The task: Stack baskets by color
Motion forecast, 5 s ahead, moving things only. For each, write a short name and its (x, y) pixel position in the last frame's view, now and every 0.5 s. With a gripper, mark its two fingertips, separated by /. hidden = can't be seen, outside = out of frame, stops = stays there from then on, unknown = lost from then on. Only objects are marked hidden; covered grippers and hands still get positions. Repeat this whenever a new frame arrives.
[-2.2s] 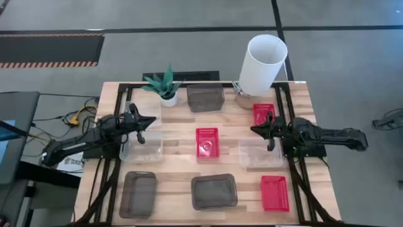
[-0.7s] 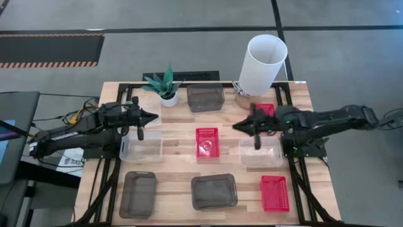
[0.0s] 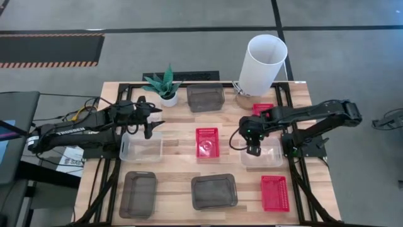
clear plastic container: (261, 153) (261, 153) (261, 153) (259, 152) (213, 137) (186, 131) (185, 130) (184, 129) (184, 129) (183, 130) (178, 128)
robot's left gripper: (163, 111)/(165, 121) (159, 109)/(162, 120) (155, 111)/(159, 121) (154, 113)/(157, 123) (150, 112)/(153, 120) (144, 107)/(149, 111) (153, 108)/(160, 112) (162, 112)/(169, 116) (163, 114)/(164, 114) (165, 113)/(165, 113) (164, 110)/(164, 110)
robot's right gripper: (246, 146)/(247, 138) (250, 142)/(250, 133) (252, 144)/(252, 137) (251, 138)/(251, 138) (211, 120)/(211, 120) (184, 115)/(184, 115) (183, 113)/(183, 113) (184, 112)/(184, 112) (182, 113)/(182, 113) (181, 116)/(182, 112) (183, 122)/(186, 113)

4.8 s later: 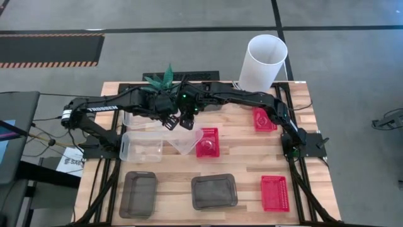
clear plastic container: (181, 131) (174, 124) (157, 133) (151, 141) (148, 139) (148, 141) (147, 134) (153, 106) (150, 109) (147, 111) (144, 114)
robot's left gripper: (166, 113)/(166, 113) (153, 105)/(153, 105) (134, 120)/(134, 120) (129, 135)/(129, 135) (129, 130)/(129, 130) (130, 130)/(130, 130) (129, 122)/(129, 122) (131, 98)/(131, 98) (120, 94)/(120, 94) (122, 100)/(122, 100) (129, 105)/(129, 105)
robot's right gripper: (179, 120)/(182, 112) (188, 115)/(190, 105) (197, 117)/(197, 106) (203, 120)/(202, 111) (208, 126)/(208, 117) (194, 132)/(193, 122) (194, 134)/(193, 124) (193, 132)/(192, 122) (195, 137)/(194, 127) (194, 133)/(193, 123) (193, 133)/(193, 123)

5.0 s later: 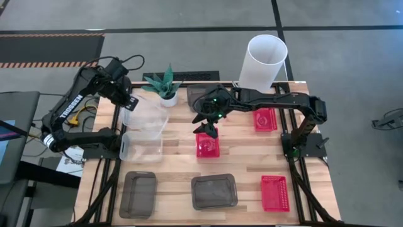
clear plastic container: (144, 114) (144, 111) (142, 107) (139, 106) (141, 106) (142, 106) (146, 109) (144, 112) stops
robot's left gripper: (129, 105)/(129, 105) (132, 106)/(132, 106) (124, 100)/(124, 100) (115, 97)/(115, 97) (118, 106)/(118, 106) (122, 104)/(122, 104) (128, 107)/(128, 107) (124, 109)/(125, 109) (118, 106)/(126, 107) (133, 118)/(138, 123) (138, 142)/(136, 151)

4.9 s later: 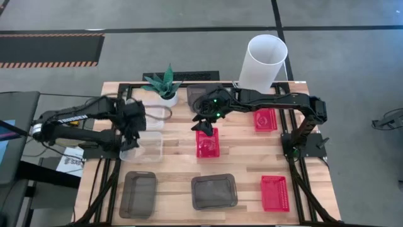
clear plastic container: (142, 147) (142, 147) (142, 147) (142, 147) (146, 146) (148, 128) (145, 117) (140, 108) (139, 110) (140, 112) (144, 112)
robot's left gripper: (138, 139)/(138, 147) (146, 152)/(144, 160) (146, 154)/(145, 163) (149, 157)/(148, 163) (150, 161)/(150, 161) (153, 146)/(153, 146) (146, 128)/(146, 128) (146, 119)/(146, 119) stops
robot's right gripper: (191, 130)/(193, 122) (191, 137)/(193, 128) stops

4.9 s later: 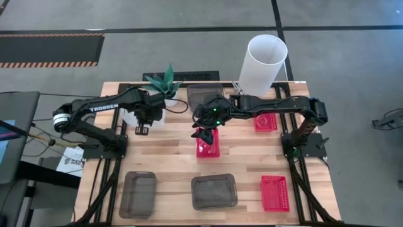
red plastic basket: (264, 117) (264, 117) (264, 117) (264, 117) (264, 117) (263, 118) (245, 124) (217, 134) (205, 142) (208, 142) (208, 140)
robot's left gripper: (147, 121)/(147, 121) (147, 117)/(146, 124) (155, 116)/(156, 124) (165, 116)/(166, 123) (169, 120)/(170, 127) (169, 123)/(170, 130) (169, 124)/(169, 131) (169, 125)/(169, 132) (169, 123)/(170, 131) (168, 118)/(171, 124) (168, 117)/(171, 123)
robot's right gripper: (191, 137)/(193, 127) (193, 138)/(194, 128) (220, 142)/(224, 132) (236, 133)/(244, 128) (247, 121)/(257, 118) (249, 124)/(257, 121) (248, 129)/(249, 129) (224, 141)/(224, 140) (215, 144)/(215, 144) (219, 138)/(219, 138) (218, 136)/(217, 136)

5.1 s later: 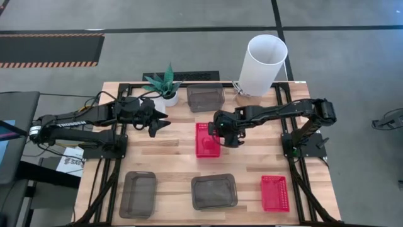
red plastic basket: (275, 193) (275, 193) (275, 193) (275, 193) (275, 193) (275, 193) (274, 191) (254, 147) (217, 129) (205, 133) (204, 139)
robot's left gripper: (168, 116)/(171, 123) (168, 117)/(170, 123) (168, 117)/(170, 123) (168, 117)/(170, 125) (174, 121)/(173, 129) (177, 132)/(173, 140) (177, 130)/(175, 138) (180, 126)/(178, 133) (175, 119)/(175, 125) (165, 111)/(166, 117) (165, 112)/(165, 118)
robot's right gripper: (218, 136)/(217, 136) (217, 139)/(216, 138) (218, 139)/(214, 138) (226, 140)/(222, 133) (250, 177)/(256, 173) (259, 191)/(269, 190) (258, 188)/(264, 187) (250, 149)/(250, 149) (213, 140)/(213, 139) (212, 147)/(212, 147) (212, 149)/(212, 149)

